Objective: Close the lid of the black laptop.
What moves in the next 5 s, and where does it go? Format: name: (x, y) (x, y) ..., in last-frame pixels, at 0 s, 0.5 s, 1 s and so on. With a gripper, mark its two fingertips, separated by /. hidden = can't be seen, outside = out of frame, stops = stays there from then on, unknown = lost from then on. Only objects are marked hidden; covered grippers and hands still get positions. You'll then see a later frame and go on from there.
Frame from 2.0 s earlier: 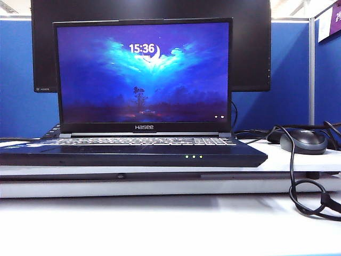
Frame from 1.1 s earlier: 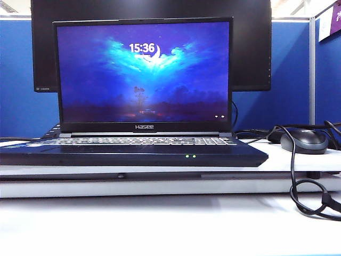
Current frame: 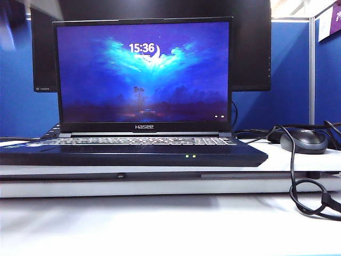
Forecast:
robot's left gripper: (61, 13)/(61, 13) (100, 144)/(100, 144) (87, 166)/(87, 166) (67, 195)/(67, 195) (72, 187)/(72, 187) (75, 187)/(75, 187) stops
robot's right gripper: outside outside outside (209, 6)/(209, 6) (206, 4)/(206, 4) (193, 19)/(193, 19) (187, 19)/(187, 19) (183, 20)/(183, 20) (194, 14)/(194, 14) (201, 30)/(201, 30) (198, 33)/(198, 33)

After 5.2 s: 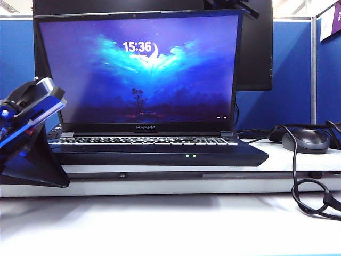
black laptop: (136, 91) (135, 91) (134, 94) (132, 98) (132, 103) (132, 103) (131, 104) (131, 106) (131, 107) (130, 112) (129, 126)
robot's left gripper: (74, 185)/(74, 185) (74, 185)/(74, 185) (74, 185)/(74, 185) (74, 185)/(74, 185) (97, 179)/(97, 179) (118, 142)/(118, 142) outside outside outside (76, 74)/(76, 74) (64, 102)/(64, 102)
robot's right gripper: (200, 43)/(200, 43) (180, 41)/(180, 41) (168, 43)/(168, 43) (162, 50)/(162, 50) (159, 56)/(159, 56) (160, 56)/(160, 56) (162, 57)/(162, 57) (171, 60)/(171, 60) (173, 61)/(173, 61) (176, 62)/(176, 62) (169, 59)/(169, 59)

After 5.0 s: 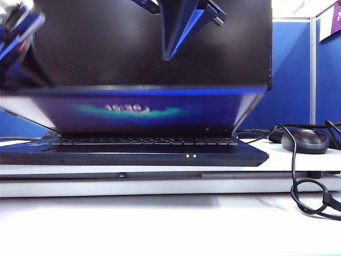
black laptop: (129, 126) (130, 141) (131, 150) stops
robot's left gripper: (64, 102)/(64, 102) (55, 117)/(55, 117) (53, 126)/(53, 126) (73, 56)/(73, 56) outside outside outside outside outside stops
robot's right gripper: (169, 59)/(169, 59) (158, 44)/(158, 44) outside outside outside outside outside outside outside (317, 3)/(317, 3) (326, 32)/(326, 32)

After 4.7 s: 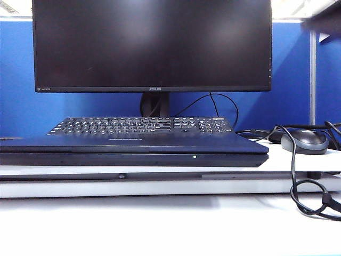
robot's right gripper: (314, 20)/(314, 20) outside outside outside outside outside outside outside stops

